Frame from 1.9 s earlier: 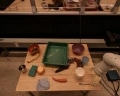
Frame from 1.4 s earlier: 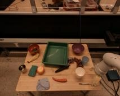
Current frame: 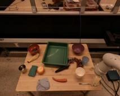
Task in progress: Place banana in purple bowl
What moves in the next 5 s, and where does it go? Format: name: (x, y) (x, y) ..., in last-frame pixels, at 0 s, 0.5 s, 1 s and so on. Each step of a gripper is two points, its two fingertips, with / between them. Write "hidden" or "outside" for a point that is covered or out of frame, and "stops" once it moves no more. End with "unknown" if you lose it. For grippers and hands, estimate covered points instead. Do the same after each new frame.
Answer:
robot's right gripper: (92, 83)/(89, 69) (93, 79)/(90, 64) (86, 73)/(81, 56) (82, 71)/(77, 54) (82, 70)/(76, 53) (71, 61)/(64, 44) (53, 57)/(43, 41) (39, 56)/(28, 42) (38, 56)/(26, 42) (33, 54)/(22, 42) (28, 57)/(17, 47)

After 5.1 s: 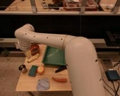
yellow banana: (34, 58) (34, 58) (34, 58) (34, 58) (34, 58) (35, 58) (35, 56) (39, 50) (50, 47) (56, 47) (58, 47)
green sponge: (33, 71) (33, 71) (33, 71) (33, 71) (33, 71) (37, 63) (39, 59) (41, 58) stops
robot's right gripper: (28, 57)/(17, 48) (27, 59)/(17, 52) (27, 62)/(18, 55) (29, 64)/(22, 57) (32, 64)/(25, 58) (33, 62)/(29, 58) (30, 58)/(30, 58) (34, 51)/(33, 50) (45, 47)/(44, 47) (55, 47)/(55, 47) (55, 47)/(55, 47)

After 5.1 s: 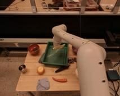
yellow banana: (59, 47) (61, 43) (66, 38) (72, 39) (79, 40) (81, 40) (77, 40) (78, 40) (80, 41) (83, 41) (85, 43)
robot's right gripper: (55, 47)/(54, 47) (56, 42)/(56, 42) (62, 38)/(62, 37) (66, 38)/(66, 37) (73, 39)/(73, 39) (78, 38)/(78, 37) (73, 38)/(73, 38) (74, 39)/(74, 38) (76, 40)/(76, 39) (79, 40)/(79, 39) (80, 44)/(81, 37)

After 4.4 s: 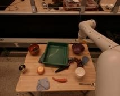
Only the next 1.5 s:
yellow banana: (82, 41) (84, 43) (84, 46) (81, 48)
robot's right gripper: (78, 40)/(78, 39) (80, 44)/(81, 37) (79, 48)/(81, 39) (79, 48)/(81, 39)

